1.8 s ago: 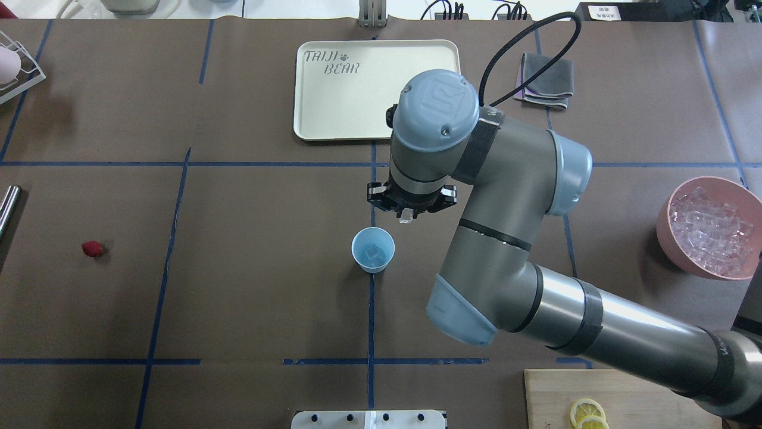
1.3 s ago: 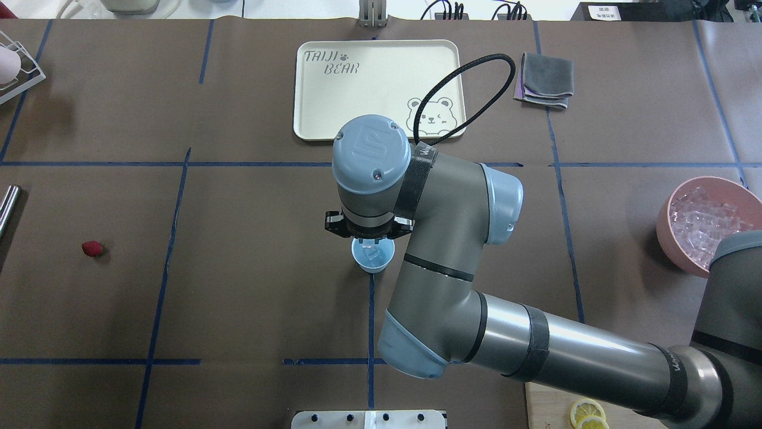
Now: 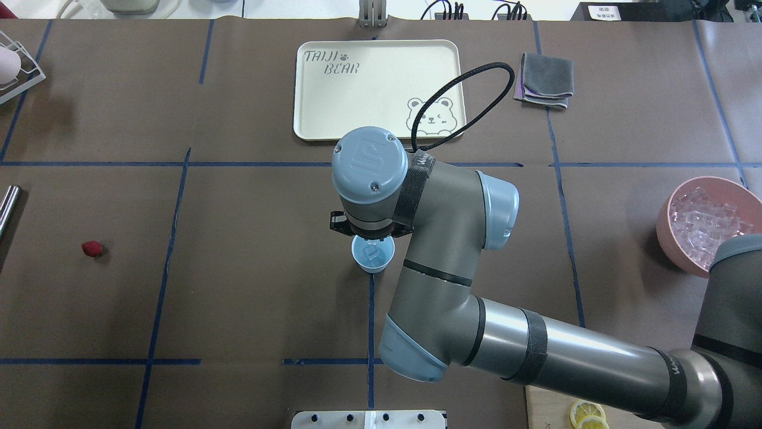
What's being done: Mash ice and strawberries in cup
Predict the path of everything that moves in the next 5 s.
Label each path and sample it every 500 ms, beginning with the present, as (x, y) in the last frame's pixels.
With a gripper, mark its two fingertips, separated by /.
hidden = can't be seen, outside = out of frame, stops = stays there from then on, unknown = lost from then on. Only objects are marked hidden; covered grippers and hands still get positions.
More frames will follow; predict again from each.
robot's left gripper: outside outside outside outside outside outside (24, 221)/(70, 218) (61, 242)/(106, 239) (69, 248)/(113, 246) (75, 252)/(116, 250) (79, 253)/(115, 252)
robot's right gripper: (368, 235)/(380, 235) (367, 235)/(381, 235) (358, 234)/(389, 236) (348, 232)/(397, 235) (362, 215)/(414, 219) (455, 162)/(508, 162) (563, 126)/(616, 118) (634, 121)/(686, 109) (684, 122)/(735, 109) (696, 122)/(747, 110) (697, 121)/(748, 109)

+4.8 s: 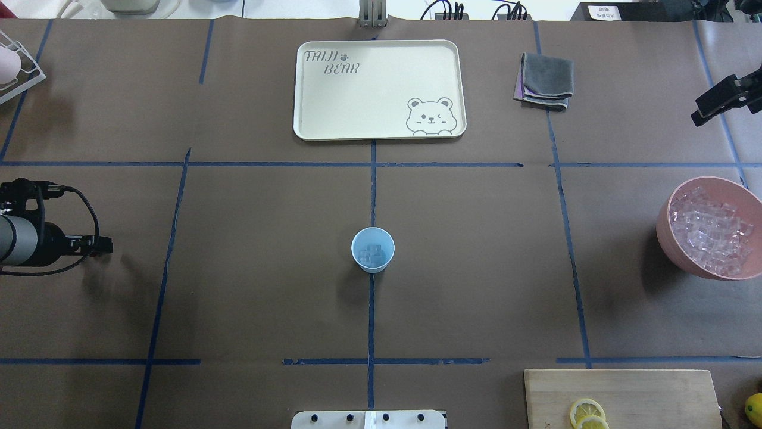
red strawberry: hidden hidden hidden (92, 244) (117, 230) (201, 206) (278, 221) (354, 246) (376, 250) stops
robot's left gripper: (77, 253)/(116, 251) (82, 254)/(113, 253) (87, 253)/(109, 252) (94, 245)/(108, 244) (134, 218)/(150, 217) (233, 215)/(250, 212) (310, 230)/(327, 226) (352, 252)/(369, 248) (372, 253)/(389, 249) (374, 249)/(390, 245) (365, 247)/(381, 243)
robot's right gripper: (697, 121)/(748, 109) (697, 120)/(748, 109) (697, 121)/(748, 109) (702, 119)/(754, 107) (750, 119)/outside outside outside outside stops

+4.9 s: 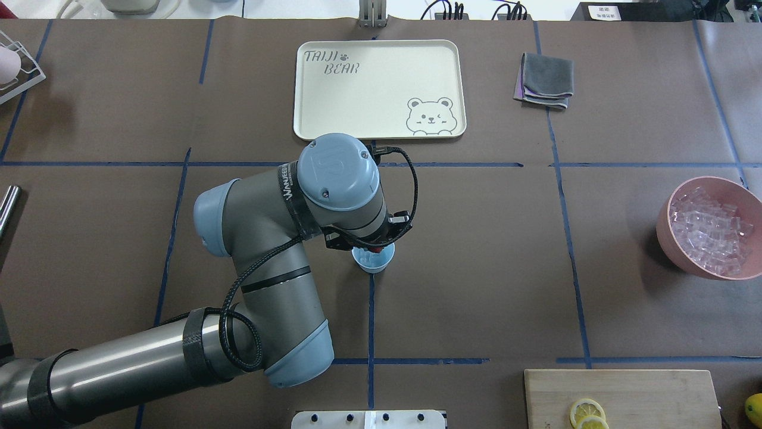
robot's left gripper: (369, 247)/(384, 243) (349, 248)/(378, 241) (343, 248)/(384, 238) (291, 217)/(341, 209) (155, 165)/(206, 169) (31, 145)/(81, 152) outside/(42, 174) outside/(21, 197) outside/(19, 202) outside/(24, 204) outside/(34, 213)

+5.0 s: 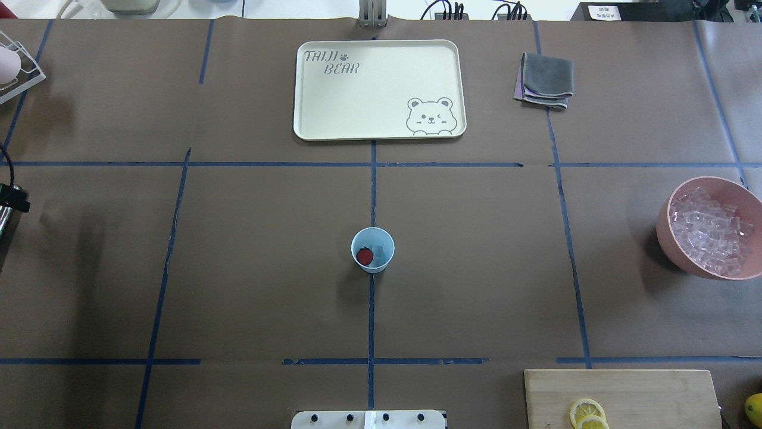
steel muddler with black tip: (1, 226) (1, 226) (1, 226) (4, 225) (11, 223) (26, 155) (80, 96) (164, 82) (257, 110) (308, 136) (323, 153)
robot's left gripper: outside/(34, 213) outside/(32, 216) outside/(27, 218) (9, 217)/(22, 217) (24, 199)/(36, 200) (20, 126)/(33, 128) (87, 68)/(101, 73) (178, 55)/(191, 60) (253, 76)/(263, 81) (321, 127)/(330, 133) (336, 140)/(344, 148)

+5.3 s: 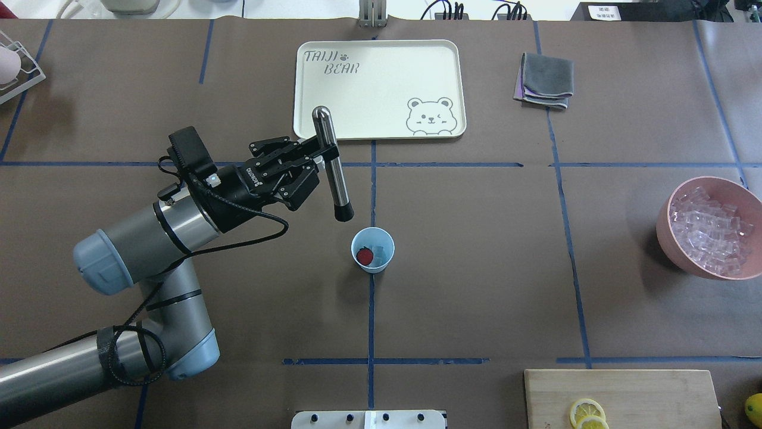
steel muddler with black tip: (332, 163) (324, 149) (340, 177) (359, 212) (366, 223) (369, 219) (371, 211) (374, 204) (372, 209) (371, 213) (370, 215)
robot's left gripper: (329, 136)/(337, 146) (316, 122)/(328, 132) (341, 164)/(355, 175) (357, 194)/(370, 205) (361, 205)/(374, 216) (369, 196)/(382, 206) (374, 177)/(388, 187) (372, 180)/(385, 190) (370, 186)/(383, 196) (369, 193)/(381, 202) (369, 192)/(381, 201)

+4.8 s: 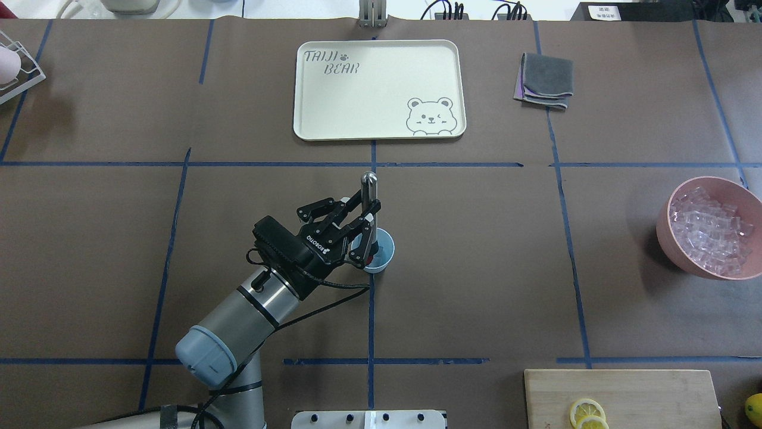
steel muddler with black tip: (370, 216) (370, 214) (358, 185) (314, 147) (255, 129) (188, 135) (123, 152) (57, 170) (5, 195) (0, 214) (0, 223)
robot's left gripper: (368, 193)/(381, 202) (366, 184)/(378, 193) (353, 161)/(366, 170) (318, 118)/(331, 125) (248, 96)/(258, 99) (178, 115)/(187, 115) (98, 126)/(108, 122) (37, 159)/(49, 158) (4, 185)/(18, 186) outside/(6, 203) (2, 215)/(15, 216)

